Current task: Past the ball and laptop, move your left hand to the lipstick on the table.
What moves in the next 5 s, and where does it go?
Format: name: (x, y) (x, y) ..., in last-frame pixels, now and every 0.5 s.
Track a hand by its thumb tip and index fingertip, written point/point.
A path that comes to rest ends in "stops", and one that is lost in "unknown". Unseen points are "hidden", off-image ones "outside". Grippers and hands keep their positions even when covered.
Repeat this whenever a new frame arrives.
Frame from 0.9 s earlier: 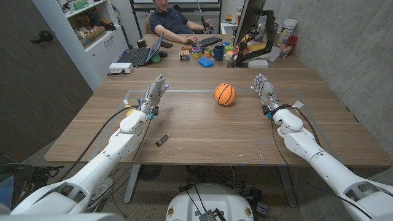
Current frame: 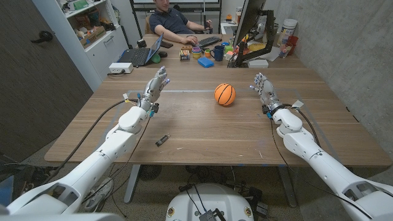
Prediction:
left robot hand: (170, 80)/(165, 67) (168, 78)/(164, 64) (166, 76)/(164, 61) (165, 74)/(163, 58) (171, 86)/(172, 68) (177, 98)/(181, 77) (178, 107)/(184, 86) (179, 117)/(186, 96) (176, 124)/(186, 103) (170, 130)/(183, 112) (167, 136)/(179, 119)
right robot hand: (250, 87)/(256, 76) (248, 89)/(254, 78) (247, 92)/(252, 81) (246, 95)/(251, 83) (245, 94)/(250, 83) (244, 93)/(250, 82) (246, 90)/(251, 79) (247, 87)/(253, 76) (248, 85)/(254, 74) stops

